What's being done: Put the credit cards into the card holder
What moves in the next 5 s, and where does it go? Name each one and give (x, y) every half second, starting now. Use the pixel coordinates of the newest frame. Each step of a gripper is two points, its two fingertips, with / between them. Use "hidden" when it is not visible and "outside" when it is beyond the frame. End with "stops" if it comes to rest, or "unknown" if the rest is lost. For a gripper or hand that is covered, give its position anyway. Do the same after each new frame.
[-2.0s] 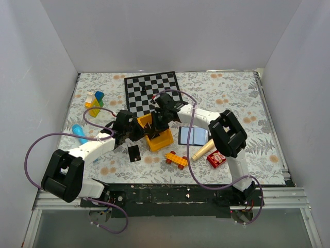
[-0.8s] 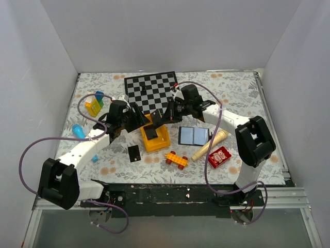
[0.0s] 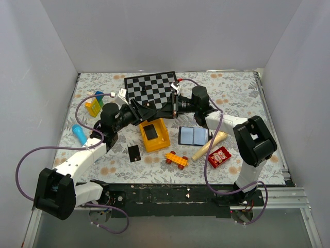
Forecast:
black credit card: (151, 111) (151, 112) (151, 113) (152, 120) (151, 122) (150, 122) stops
robot's left gripper: (152, 113)/(156, 111) (151, 111)/(153, 109) (152, 109)/(152, 109) (153, 117)/(154, 117) (151, 121)/(151, 121) (150, 118)/(150, 118) stops
robot's right gripper: (154, 116)/(154, 116) (154, 117)/(154, 117) (155, 117)/(155, 117) (157, 120)/(158, 120) (159, 123)/(162, 123) (155, 119)/(160, 119) (153, 122)/(159, 121) (152, 121)/(157, 120) (150, 121)/(155, 121) stops

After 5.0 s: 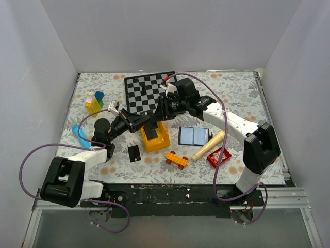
robot's right gripper: (151, 121)/(153, 120) (151, 120)/(153, 120) (151, 120)/(153, 120) (153, 119)/(154, 119) (154, 118)/(156, 118) (155, 119)/(159, 119) (155, 118)/(157, 118) (156, 118)/(157, 118) (157, 118)/(157, 118) (158, 122)/(158, 122) (158, 124)/(158, 124)

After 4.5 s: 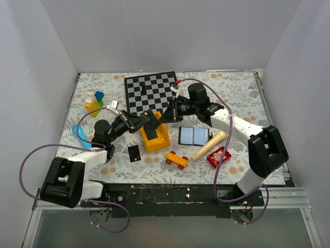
black credit card: (151, 120) (152, 120) (153, 120) (155, 120) (157, 119) (158, 119) (158, 120) (157, 121) (157, 122) (158, 124) (161, 127)
robot's left gripper: (149, 118)/(149, 118) (150, 121)/(151, 121) (150, 123)/(150, 121) (149, 126)/(151, 123) (148, 122)/(151, 119) (147, 121)/(151, 117) (147, 117)/(150, 114) (149, 116)/(151, 114) (152, 117)/(152, 116) (153, 118)/(153, 118) (158, 122)/(158, 122)
robot's right gripper: (157, 122)/(157, 122) (158, 124)/(158, 124) (158, 123)/(158, 123) (161, 122)/(161, 122) (164, 121)/(164, 121) (165, 120)/(165, 120) (166, 123)/(166, 123) (164, 122)/(164, 122) (163, 122)/(163, 122) (162, 118)/(163, 118) (162, 115)/(162, 115)

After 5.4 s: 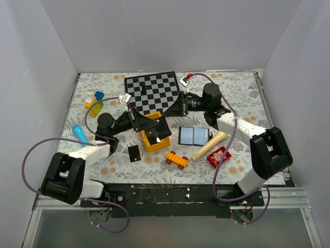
black credit card: (162, 128) (162, 127) (162, 127) (161, 128) (155, 132) (147, 139) (145, 142) stops
robot's left gripper: (159, 122)/(159, 122) (158, 121)/(158, 121) (158, 121)/(158, 121) (158, 121)/(158, 121) (151, 127)/(151, 127) (141, 133)/(141, 133) (141, 137)/(141, 137) stops
robot's right gripper: (162, 114)/(162, 114) (162, 114)/(163, 114) (163, 113)/(163, 113) (163, 113)/(163, 113) (154, 118)/(154, 118) (151, 122)/(153, 122) (148, 125)/(149, 125) (148, 127)/(148, 128) (147, 129)/(148, 129) stops

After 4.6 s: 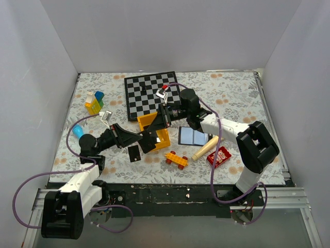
black credit card: (146, 142) (146, 142) (145, 142) (145, 142) (146, 142) (146, 142) (145, 141) (140, 134) (137, 129) stops
robot's left gripper: (142, 136)/(142, 136) (142, 136)/(142, 136) (142, 136)/(142, 136) (141, 135)/(142, 135) (140, 136)/(142, 135) (133, 130)/(137, 127) (129, 132)/(134, 129) (133, 132)/(137, 130) (136, 130)/(136, 130) stops
robot's right gripper: (147, 130)/(147, 130) (146, 130)/(146, 130) (146, 131)/(146, 131) (146, 130)/(146, 130) (148, 130)/(148, 130) (147, 132)/(147, 132) (145, 131)/(145, 131) (142, 118)/(142, 118) (140, 118)/(140, 118) (142, 119)/(142, 119) (144, 119)/(144, 120)

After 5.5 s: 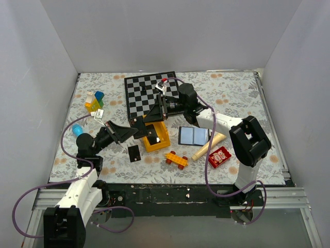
black credit card: (138, 128) (138, 128) (140, 127) (146, 128) (146, 127) (146, 126) (146, 125) (148, 122) (151, 121) (156, 122) (189, 127)
black credit card: hidden hidden (138, 135) (155, 166) (156, 167) stops
robot's left gripper: (137, 129)/(137, 129) (137, 128)/(137, 128) (135, 131)/(136, 130) (124, 134)/(129, 131) (128, 130)/(133, 127) (138, 126)/(142, 125) (146, 123)/(146, 123) (147, 120)/(147, 120) (149, 121)/(150, 121) (149, 120)/(151, 119) (156, 114)/(163, 113)
robot's right gripper: (143, 120)/(143, 121) (143, 121)/(143, 121) (144, 121)/(144, 121) (150, 122)/(150, 122) (152, 122)/(152, 122) (150, 119)/(150, 119) (151, 120)/(151, 120) (152, 120)/(152, 122) (152, 121)/(152, 122) (155, 121)/(155, 121) (191, 126)/(191, 126)

